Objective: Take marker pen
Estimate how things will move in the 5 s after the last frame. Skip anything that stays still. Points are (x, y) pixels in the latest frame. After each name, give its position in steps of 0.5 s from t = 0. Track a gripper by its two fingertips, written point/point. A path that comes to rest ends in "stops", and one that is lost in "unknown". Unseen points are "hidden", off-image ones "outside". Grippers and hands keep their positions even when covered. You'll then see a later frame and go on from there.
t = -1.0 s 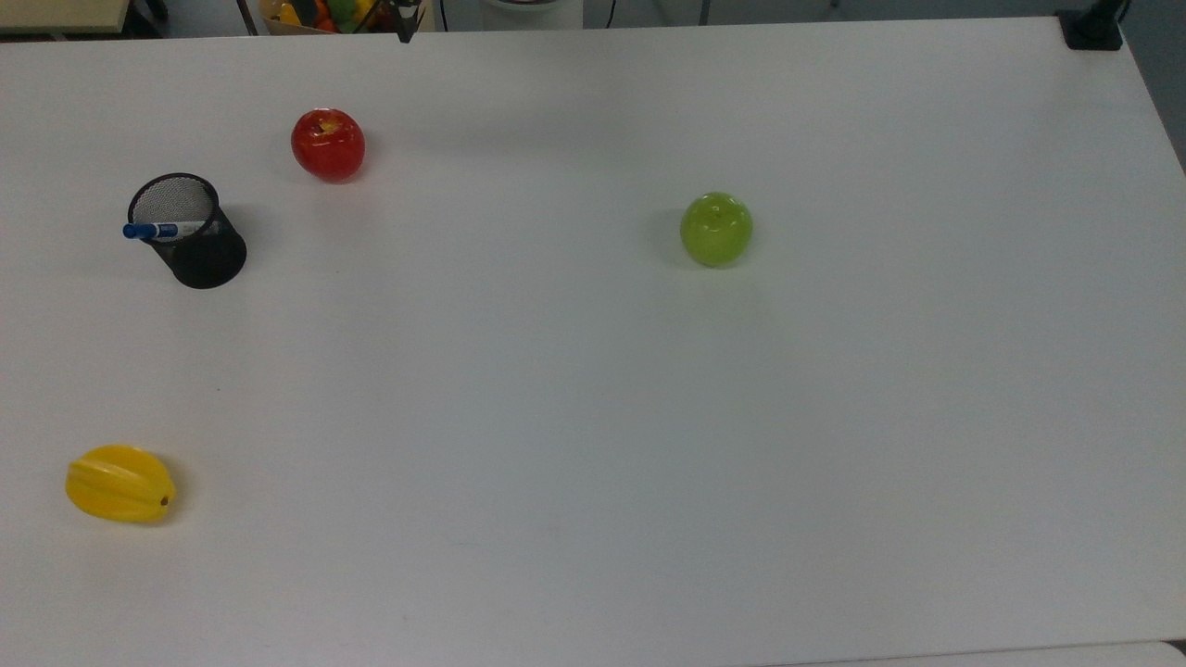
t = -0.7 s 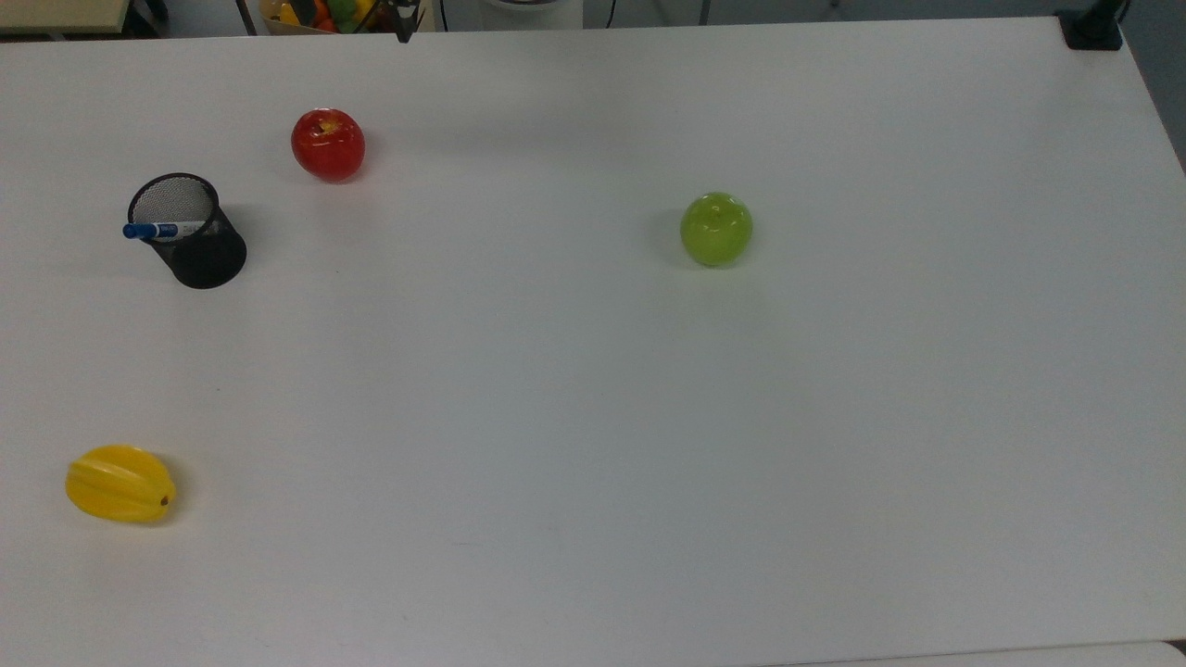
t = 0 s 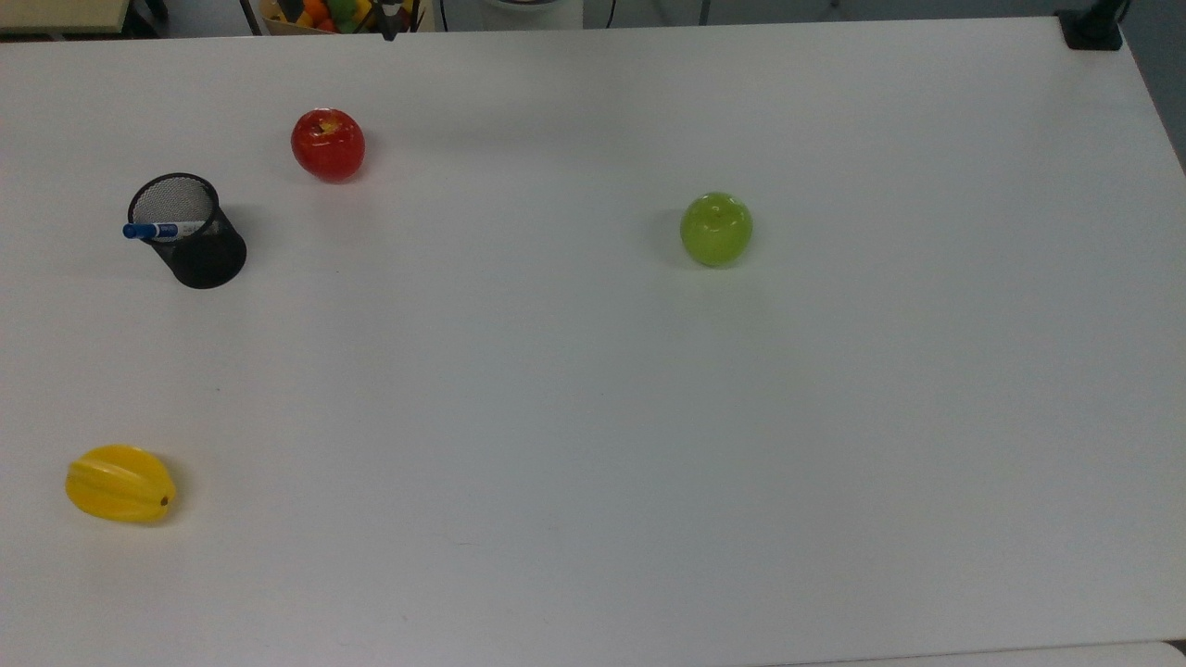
gripper: (304, 24)/(392, 39) (259, 21)/(346, 39) (124, 32)/(209, 52) (54, 87)/(138, 107) (11, 116)/(88, 135) (38, 163)/(100, 176) (64, 194)/(117, 206) (104, 221)/(159, 230) (115, 231)/(152, 237) (122, 234)/(148, 238) (128, 236)/(143, 238)

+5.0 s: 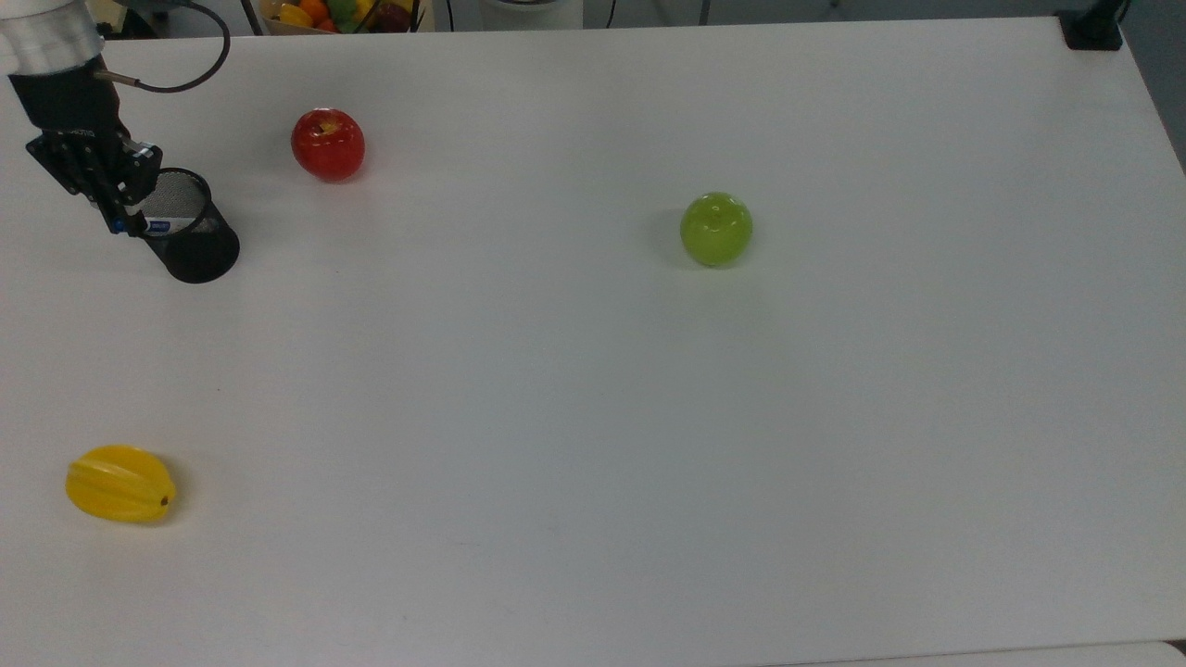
blue and white marker pen: (161, 224) (134, 199) (164, 158) (300, 115) (429, 126) (491, 178) (526, 221) (536, 247) (528, 253) stops
gripper: (128, 236)/(142, 238) (92, 214)/(107, 216) (100, 159)/(115, 159) (257, 125)/(273, 124) (405, 149)/(421, 148) (479, 196)/(495, 195) (526, 266)/(542, 266) (530, 274)/(548, 275) (511, 281)/(566, 284) (472, 252)/(554, 266) (388, 143)/(474, 163)

